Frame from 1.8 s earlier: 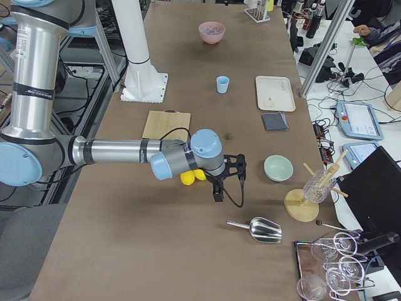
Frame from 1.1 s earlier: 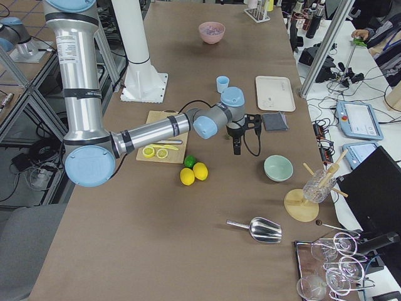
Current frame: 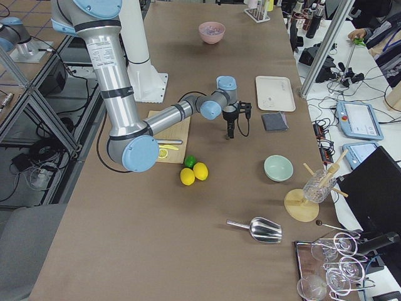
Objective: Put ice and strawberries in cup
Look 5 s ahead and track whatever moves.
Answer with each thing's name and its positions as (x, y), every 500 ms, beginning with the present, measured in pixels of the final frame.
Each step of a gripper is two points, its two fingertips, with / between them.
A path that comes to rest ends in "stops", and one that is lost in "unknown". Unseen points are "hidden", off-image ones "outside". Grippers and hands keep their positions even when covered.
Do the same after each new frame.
small strawberry: (228, 136) (228, 136) (228, 136) (229, 132) (233, 115) (238, 93) (232, 79) (228, 71) hidden hidden hidden
robot's left gripper: (224, 4)/(218, 8) (223, 4)/(218, 8) (224, 4)/(218, 8) (224, 4)/(218, 8) (224, 6)/(218, 9) (227, 6)/(221, 10) (227, 7)/(222, 10) (227, 7)/(222, 11) stops
robot's right gripper: (233, 127)/(232, 138) (232, 132)/(232, 142) (230, 132)/(230, 141) (230, 134)/(230, 138) (240, 112)/(240, 117) (241, 88)/(240, 93) (234, 73)/(233, 77) (231, 73)/(230, 77) (230, 74)/(228, 79) (230, 70)/(226, 80) (232, 83)/(228, 93)

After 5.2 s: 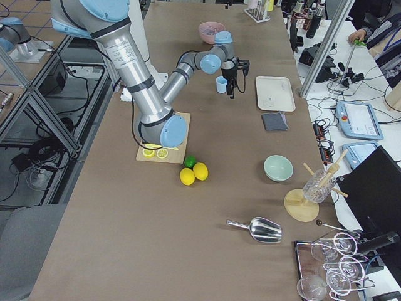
robot's left gripper: (228, 8)/(225, 12) (229, 2)/(223, 6) outside outside/(218, 1) stops
robot's right gripper: (235, 88)/(232, 99) (240, 109)/(242, 120) (234, 147)/(238, 163) (213, 189)/(212, 209) (208, 196)/(203, 216) (207, 198)/(206, 219) (212, 196)/(209, 217) (215, 193)/(213, 214) (216, 190)/(215, 211) (215, 190)/(214, 211) (215, 186)/(213, 207)

